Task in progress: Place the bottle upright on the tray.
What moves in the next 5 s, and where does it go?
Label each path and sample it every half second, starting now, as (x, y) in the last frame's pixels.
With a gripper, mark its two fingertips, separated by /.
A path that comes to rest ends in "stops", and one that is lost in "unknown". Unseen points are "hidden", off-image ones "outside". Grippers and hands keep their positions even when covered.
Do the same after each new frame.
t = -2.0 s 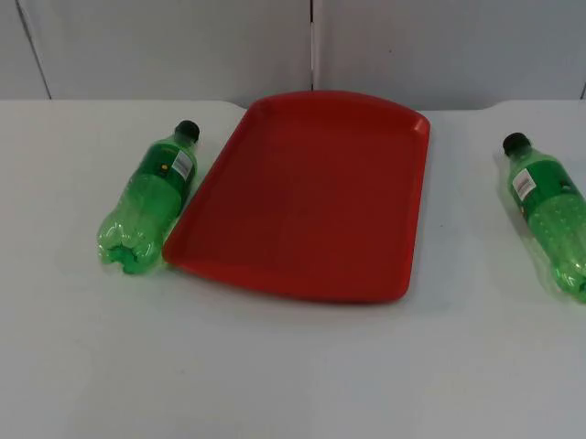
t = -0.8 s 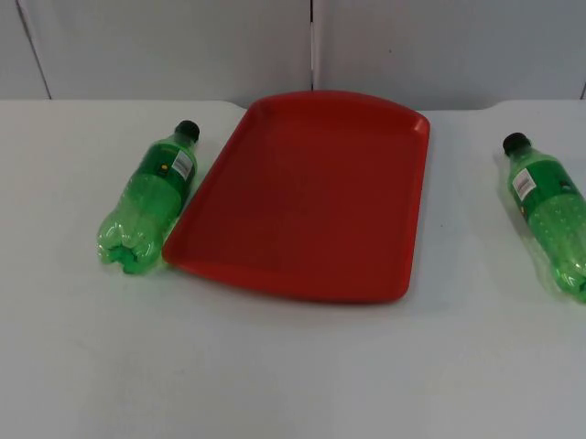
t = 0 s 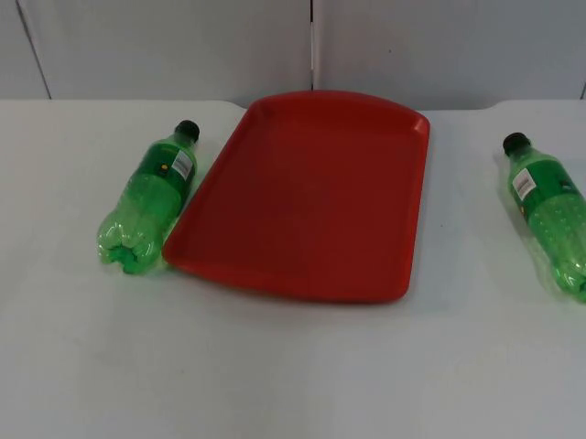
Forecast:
green plastic bottle: (150, 199) (150, 199) (150, 199) (150, 199) (150, 199) (150, 199) (150, 199) (150, 199) (150, 199) (151, 198) (164, 165)
robot's left gripper: outside outside outside/(23, 31) (21, 77)/(96, 84) (71, 108)/(137, 111) (113, 134)/(175, 134) (131, 164)/(193, 167) (134, 186)/(195, 189) (137, 184)/(198, 186) (154, 185)/(188, 185) (156, 186)/(188, 186)

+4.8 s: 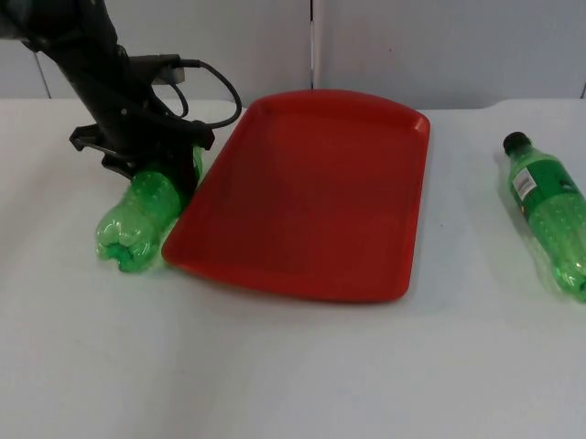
green plastic bottle: (151, 198) (183, 116) (216, 34) (223, 3) (241, 6) (272, 10) (295, 18) (291, 40) (290, 63) (286, 76) (287, 90)
robot's left gripper: (157, 185)/(188, 184) (161, 129)/(193, 127) outside outside outside outside outside outside (278, 28)/(309, 37) (277, 45)/(307, 55) (278, 64)/(308, 74)

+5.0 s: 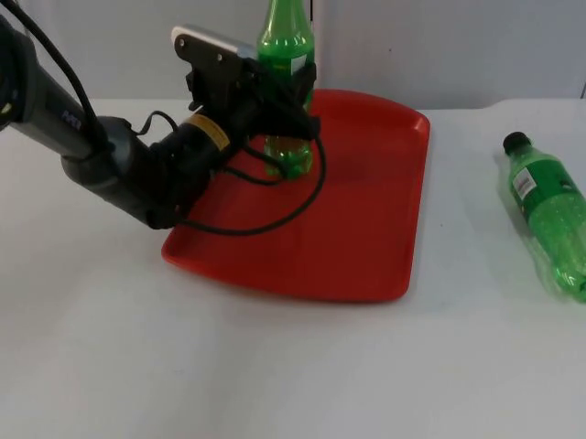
robot's left gripper: (278, 64)/(308, 74) (278, 64)/(308, 74) (265, 60)/(323, 76) (265, 59)/(324, 74) (273, 62)/(329, 77) (269, 67)/(317, 88) (245, 61)/(288, 83) (189, 69)/(237, 91) outside outside outside

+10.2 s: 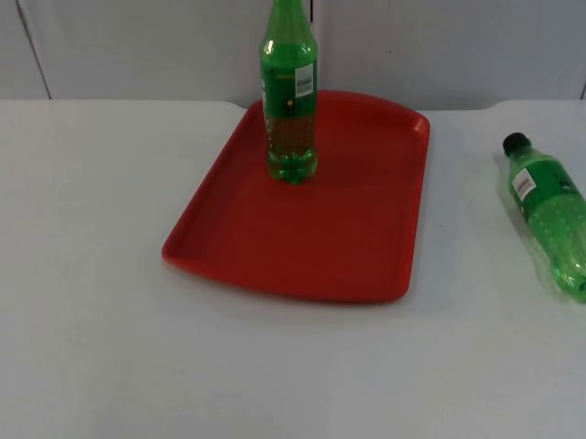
robot's right gripper: outside outside outside outside outside outside outside (542, 156)/outside (528, 182)/outside (506, 195)/(577, 196) (516, 212)/(577, 213)

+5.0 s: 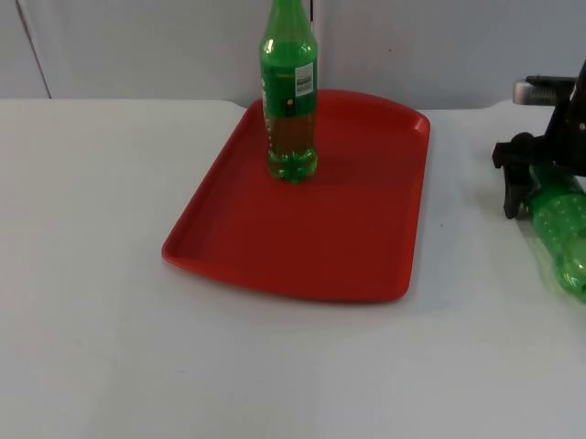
green plastic bottle: (559, 216) (569, 204) (580, 69) (574, 20) hidden hidden (354, 56) (303, 115) (286, 121) (299, 134) (291, 141)
robot's right gripper: (516, 212)/(577, 213) (532, 194)/(570, 195) (556, 58)/outside outside outside outside outside (263, 99)/(299, 80) (248, 104)/(283, 88) (263, 122)/(298, 109) (255, 131)/(289, 117)

